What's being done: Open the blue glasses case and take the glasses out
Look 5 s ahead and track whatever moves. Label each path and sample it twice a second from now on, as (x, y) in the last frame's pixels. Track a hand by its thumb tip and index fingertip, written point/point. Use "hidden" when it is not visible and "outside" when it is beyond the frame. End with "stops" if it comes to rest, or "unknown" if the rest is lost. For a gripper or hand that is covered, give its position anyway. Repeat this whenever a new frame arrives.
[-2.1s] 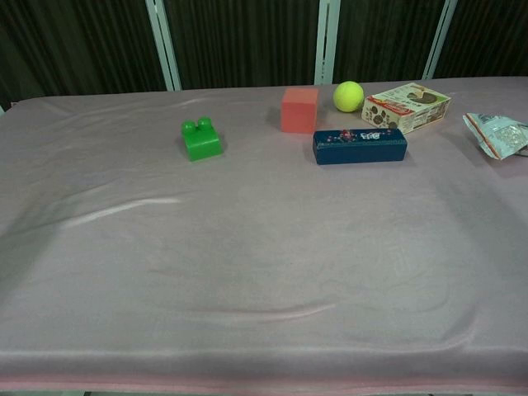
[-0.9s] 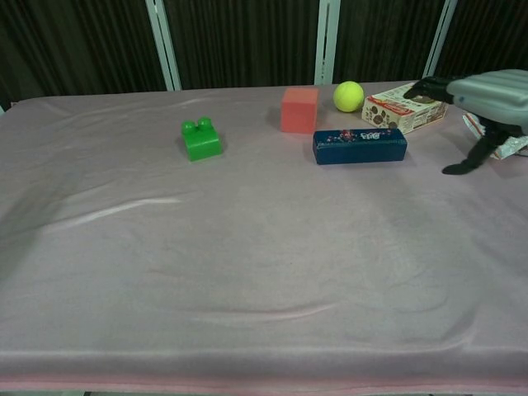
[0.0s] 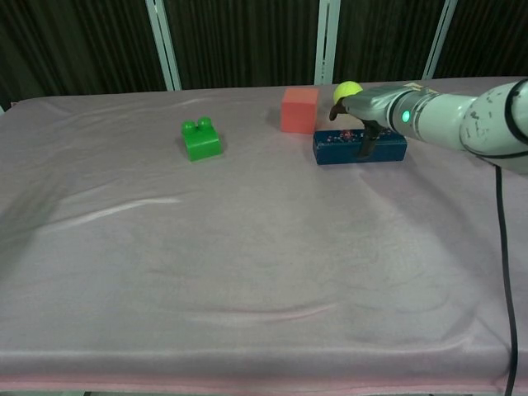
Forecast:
blue glasses case: (360, 146) (359, 147) (367, 155) (384, 157) (386, 153) (386, 153) (386, 153) (386, 153) (388, 153) stops
five-fingered robot hand: (361, 157)/(332, 119) (346, 171)/(323, 137) (376, 187)/(344, 160) (469, 206)/(419, 171) (472, 168)/(431, 136) (458, 152)/(427, 119) (417, 162)/(394, 134) (416, 160)/(398, 140) (416, 158)/(402, 142) (417, 153)/(405, 140) (412, 138)/(406, 134)

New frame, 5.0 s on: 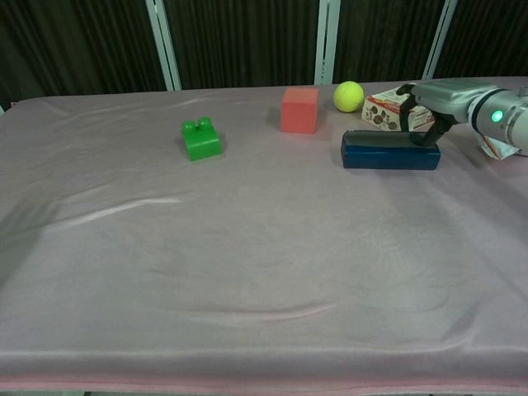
blue glasses case: (390, 150) (389, 144) (389, 144) (389, 144) (377, 151) (348, 169) (359, 198) (392, 214) (417, 217) (419, 212) (419, 212)
wire-rimmed glasses: hidden hidden hidden hidden hidden hidden (380, 196) (403, 202) (408, 198) (399, 193) (399, 193)
five-fingered robot hand: (412, 138)/(406, 134) (401, 124)/(386, 97) (386, 134)/(368, 105) (379, 155)/(361, 136) (371, 179)/(352, 158) (369, 205)/(345, 183) (433, 240)/(398, 215) (480, 240)/(443, 216) (483, 220)/(450, 200) (459, 195)/(431, 177) (435, 179)/(413, 161)

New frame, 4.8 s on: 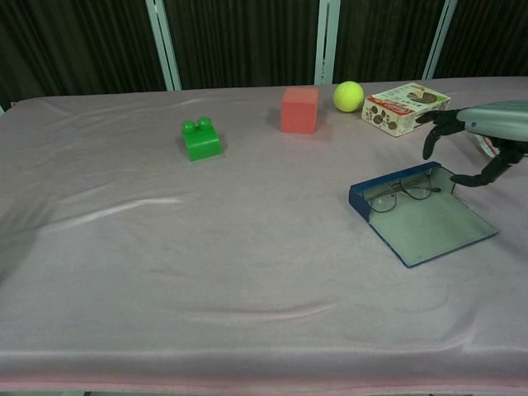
blue glasses case: (419, 212) (419, 212) (419, 212) (418, 211) (403, 196) (398, 193) (398, 179) (405, 155) (417, 152) (419, 158) (418, 159)
wire-rimmed glasses: (399, 193) (399, 193) (399, 193) (398, 191) (389, 175) (398, 194) (409, 198) (419, 200) (422, 203) stops
five-fingered robot hand: (452, 178)/(426, 158) (410, 181)/(395, 167) (403, 182)/(393, 173) (400, 180)/(394, 172) (391, 163)/(385, 153) (389, 160)/(382, 149) (393, 145)/(388, 135) (403, 122)/(399, 110) (415, 125)/(400, 95) (410, 140)/(382, 85) (430, 174)/(408, 143)

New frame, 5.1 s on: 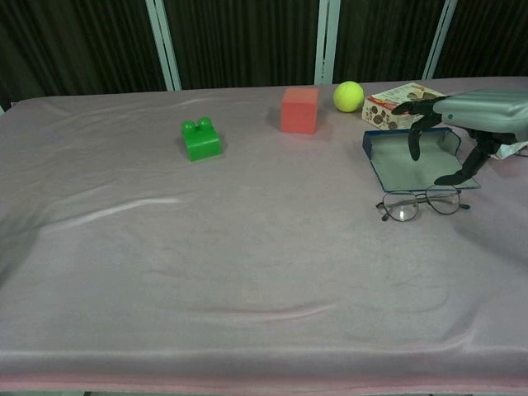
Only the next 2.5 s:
wire-rimmed glasses: (422, 203) (422, 203) (420, 203) (414, 202) (315, 177) (241, 196)
five-fingered robot hand: (436, 182)/(415, 158) (425, 194)/(416, 183) (418, 198)/(416, 192) (412, 196)/(412, 192) (314, 172)/(315, 168) (236, 189)/(233, 185)

